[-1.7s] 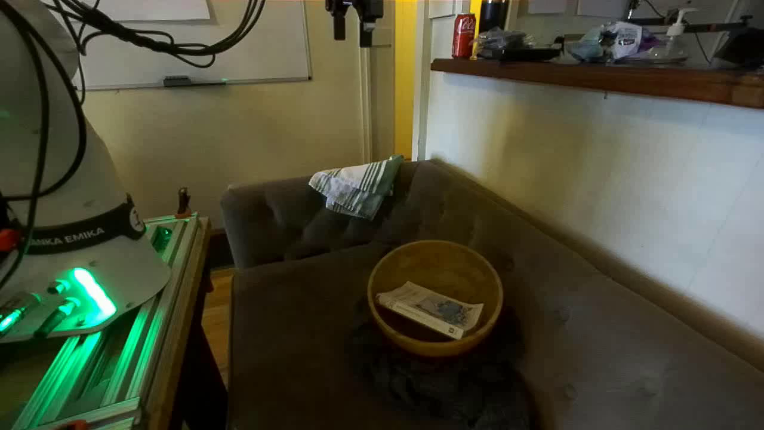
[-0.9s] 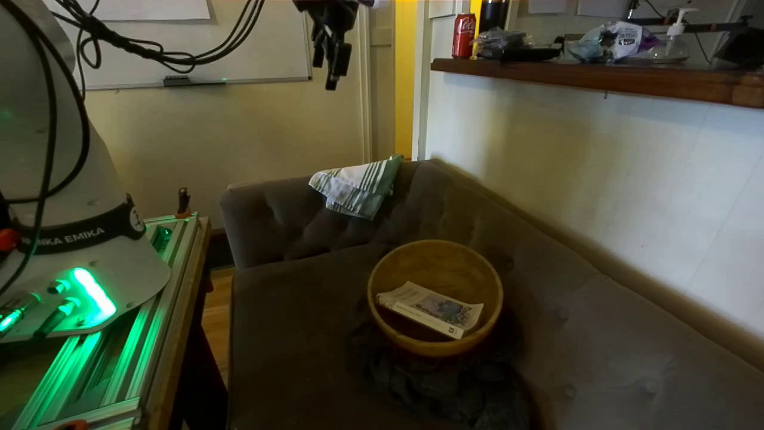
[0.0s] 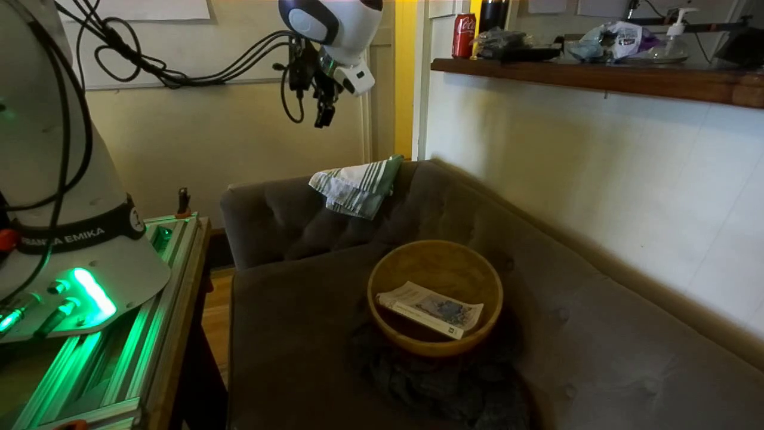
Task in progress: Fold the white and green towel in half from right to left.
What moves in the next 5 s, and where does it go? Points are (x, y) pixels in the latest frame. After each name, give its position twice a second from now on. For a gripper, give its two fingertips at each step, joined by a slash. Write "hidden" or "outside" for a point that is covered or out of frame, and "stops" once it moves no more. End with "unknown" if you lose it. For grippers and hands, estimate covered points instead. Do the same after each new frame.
gripper: (318, 127)/(317, 101) (334, 152)/(340, 124) (337, 186)/(344, 160) (339, 188)/(346, 163) (337, 206)/(344, 181) (333, 210)/(341, 187) (345, 205)/(353, 182) (350, 206)/(357, 185) (358, 192)/(359, 183) (365, 175)/(365, 172) (372, 170)/(372, 167)

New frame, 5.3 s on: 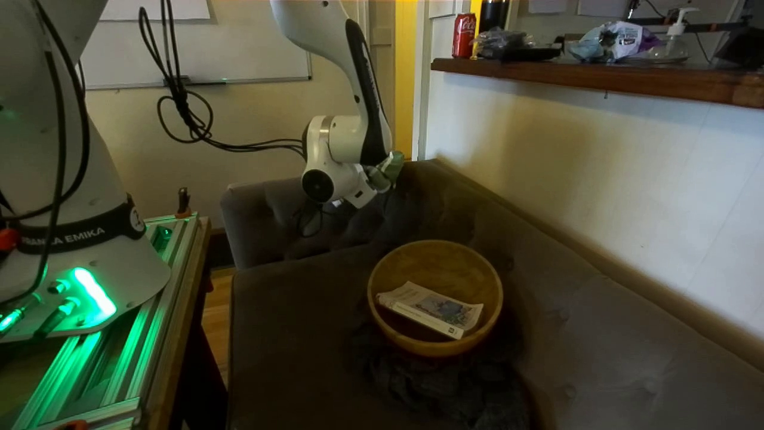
white and green striped towel: (364, 177) (361, 173) (357, 169) (357, 159) (357, 150) (356, 150) (359, 151) (377, 152) (378, 160) (374, 153) (368, 146)
gripper: (366, 168)/(366, 165) (335, 155)/(334, 153) (339, 154)/(338, 151) (354, 143)/(353, 141) (349, 130)/(347, 128) (339, 129)/(338, 127) (364, 123)/(363, 121) (394, 126)/(393, 125) (389, 152)/(388, 151) (372, 129)/(371, 128) (363, 127)/(361, 125)

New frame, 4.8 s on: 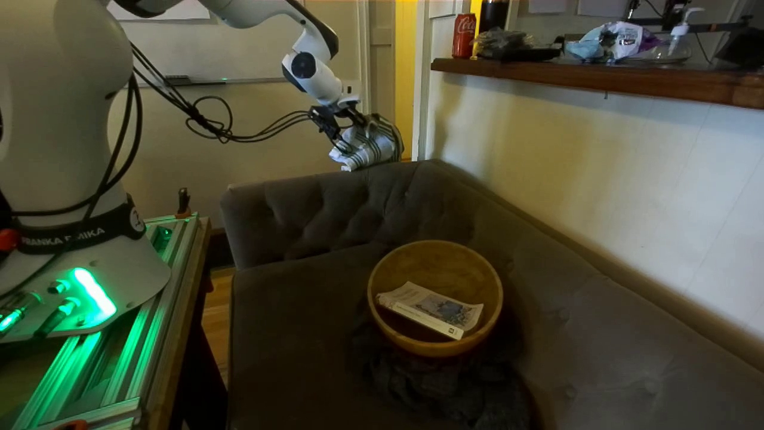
white and green striped towel: (368, 145) (368, 149) (370, 152) (371, 151) (368, 150) (368, 150) (372, 151) (371, 153) (378, 143) (383, 153) (385, 171)
clear pump bottle: (673, 41) (671, 41) (670, 42) (674, 42) (688, 42) (707, 44) (719, 44) hidden hidden hidden hidden
gripper: (363, 125)/(362, 124) (364, 133)/(359, 128) (369, 139)/(357, 127) (377, 136)/(364, 122) (359, 134)/(345, 118) (363, 135)/(350, 119) (371, 136)/(363, 126) (368, 136)/(367, 134) (387, 121)/(386, 120) (407, 139)/(407, 138) (406, 153)/(406, 153)

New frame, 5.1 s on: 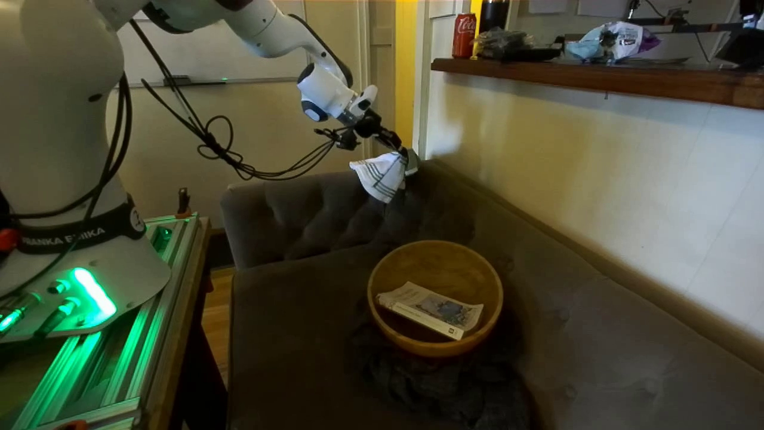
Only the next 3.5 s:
white and green striped towel: (386, 173) (389, 174) (390, 175) (387, 167) (385, 150) (386, 152) (387, 157) (388, 160)
gripper: (406, 153)/(406, 153) (413, 152)/(413, 152) (409, 154)/(409, 154) (390, 141)/(390, 141) (378, 121)/(377, 120) (370, 121)/(363, 109) (397, 122)/(387, 107) (390, 162)/(379, 149)

